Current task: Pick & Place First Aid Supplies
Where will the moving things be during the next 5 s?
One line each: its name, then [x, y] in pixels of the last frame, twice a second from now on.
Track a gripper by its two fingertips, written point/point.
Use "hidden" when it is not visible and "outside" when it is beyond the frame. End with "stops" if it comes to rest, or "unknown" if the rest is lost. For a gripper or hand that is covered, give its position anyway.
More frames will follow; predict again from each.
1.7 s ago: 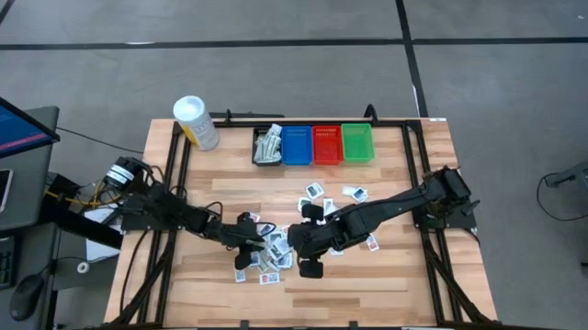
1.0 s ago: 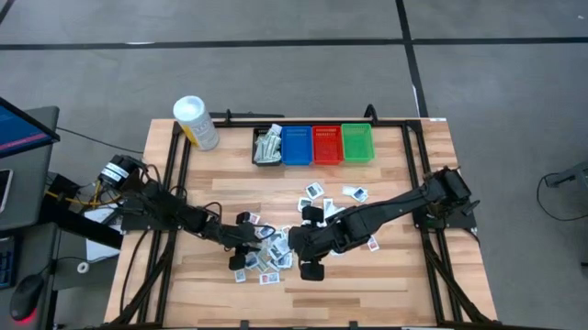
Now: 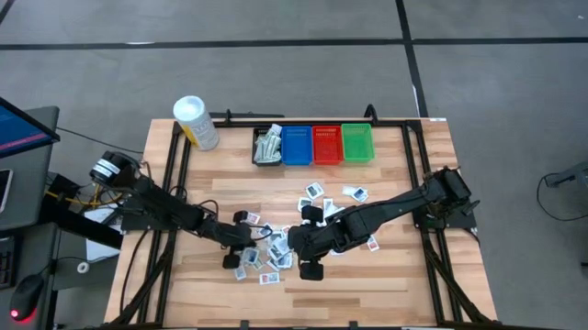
wrapped adhesive bandage: [256, 258] [258, 245] [258, 232] [261, 216] [264, 197] [265, 183] [266, 169] [264, 193] [262, 219] stops
wrapped adhesive bandage: [259, 256] [261, 244] [262, 230] [265, 214] [269, 195] [270, 181] [271, 168] [268, 193] [266, 219] stops
robot's left gripper: [256, 245]/[256, 245] [262, 234]/[262, 234] [257, 220]/[257, 221] [261, 205]/[261, 206] [262, 176]/[262, 176] [260, 141]/[260, 141] [267, 149]/[267, 150] [265, 184]/[265, 185] [265, 206]/[265, 206] stops
robot's right gripper: [295, 249]/[295, 241] [294, 249]/[295, 241] [293, 249]/[294, 242] [288, 239]/[290, 232] [294, 223]/[296, 216] [302, 191]/[302, 184] [309, 179]/[309, 172] [284, 197]/[286, 191] [273, 223]/[275, 216] [273, 217]/[274, 211] [274, 218]/[276, 211]

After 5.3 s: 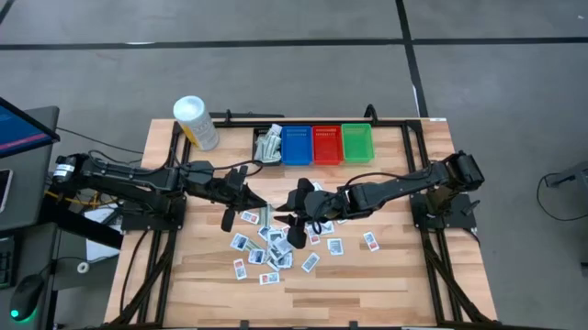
wrapped adhesive bandage: [264, 216] [264, 216] [264, 216] [265, 215] [265, 215] [265, 215] [266, 210] [267, 192] [267, 191] [267, 180] [266, 159]
wrapped adhesive bandage: [268, 216] [268, 216] [268, 215] [268, 214] [269, 214] [277, 214] [291, 222] [297, 221] [300, 222] [300, 224] [297, 225]
robot's left gripper: [267, 204]/[267, 205] [267, 204]/[267, 205] [267, 204]/[267, 204] [267, 203]/[267, 203] [267, 203]/[267, 204] [267, 203]/[267, 204] [268, 198]/[268, 199] [268, 182]/[268, 183] [268, 180]/[268, 180] [267, 174]/[267, 175] [268, 152]/[268, 153]
robot's right gripper: [275, 218]/[276, 211] [277, 218]/[279, 211] [272, 215]/[273, 208] [271, 210]/[271, 209] [272, 213]/[272, 213] [279, 217]/[279, 217] [293, 224]/[293, 224] [298, 221]/[298, 221] [301, 224]/[301, 224] [302, 220]/[304, 218] [300, 200]/[304, 194]

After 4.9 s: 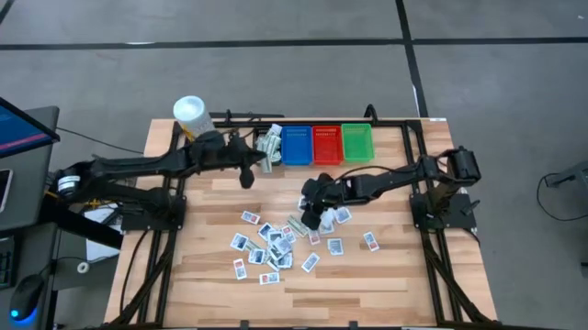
wrapped adhesive bandage: [266, 161] [269, 149] stops
robot's left gripper: [266, 154]/[266, 155] [272, 135]/[272, 135] [271, 135]/[272, 138] [264, 132]/[269, 139] [270, 142]/[272, 150] [271, 176]/[271, 184] [272, 202]/[270, 211] [269, 211]/[268, 220] [264, 204]/[263, 213] [259, 199]/[259, 208] [259, 198]/[259, 207]
robot's right gripper: [300, 207]/[303, 200] [303, 188]/[306, 181] [312, 184]/[314, 178] [309, 183]/[312, 176] [300, 191]/[302, 184] [293, 216]/[295, 210] [294, 229]/[296, 223] [287, 230]/[290, 225] [289, 227]/[291, 223] [287, 223]/[287, 223] [273, 220]/[273, 220]

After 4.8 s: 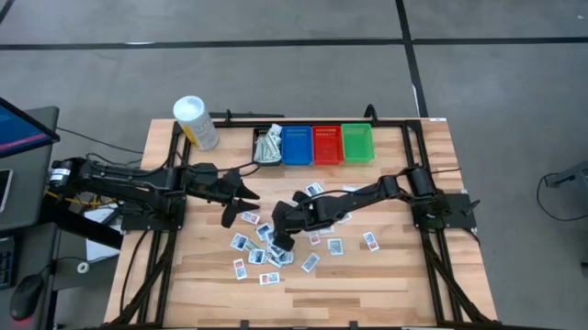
wrapped adhesive bandage: hidden hidden hidden hidden [255, 211] [256, 211] [257, 210] [258, 210] [260, 199] [261, 165] [258, 130]
robot's left gripper: [259, 198]/[259, 207] [259, 198]/[259, 207] [258, 204]/[255, 214] [256, 206]/[253, 216] [258, 205]/[255, 215] [259, 205]/[256, 214] [257, 209]/[257, 210] [257, 209]/[257, 210] [258, 201]/[258, 201] [257, 165]/[257, 165] [255, 133]/[255, 134]
robot's right gripper: [281, 222]/[281, 222] [265, 217]/[265, 217] [262, 225]/[262, 225] [261, 219]/[261, 219] [252, 213]/[252, 213] [252, 212]/[252, 212] [252, 212]/[252, 212] [257, 217]/[258, 212] [277, 214]/[279, 202] [288, 194]/[291, 182] [285, 187]/[288, 177]

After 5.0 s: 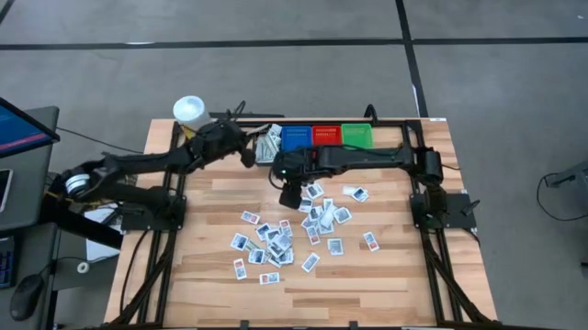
wrapped adhesive bandage: [258, 130] [261, 136] [265, 142] [266, 152] [266, 158] [266, 157] [267, 151] stops
robot's left gripper: [255, 133]/[255, 134] [260, 135]/[260, 136] [260, 135]/[263, 138] [262, 143]/[266, 149] [259, 148]/[263, 154] [263, 180]/[263, 187] [261, 158]/[263, 166] [263, 162]/[265, 168] [261, 181]/[262, 186] [256, 190]/[254, 196] [247, 204]/[245, 210]
robot's right gripper: [285, 187]/[288, 177] [289, 195]/[292, 186] [289, 200]/[292, 190] [290, 201]/[293, 192] [290, 204]/[293, 195] [290, 208]/[293, 199] [290, 208]/[293, 199] [293, 209]/[296, 201] [286, 215]/[290, 206] [296, 221]/[300, 214] [317, 231]/[321, 225]

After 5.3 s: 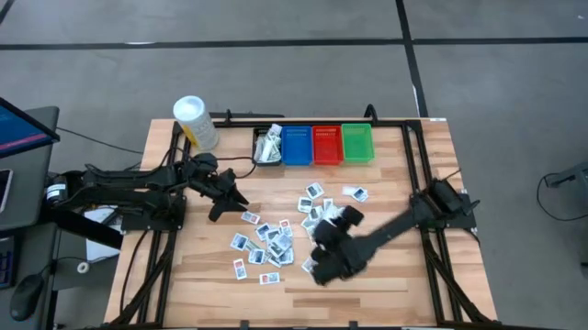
robot's right gripper: [325, 226]/[330, 219] [328, 240]/[333, 235] [323, 224]/[327, 218] [330, 228]/[332, 225] [325, 228]/[327, 225] [322, 228]/[323, 225] [324, 227]/[325, 224] [325, 224]/[326, 223] [319, 230]/[319, 230] [299, 246]/[299, 246] [290, 270]/[290, 270]

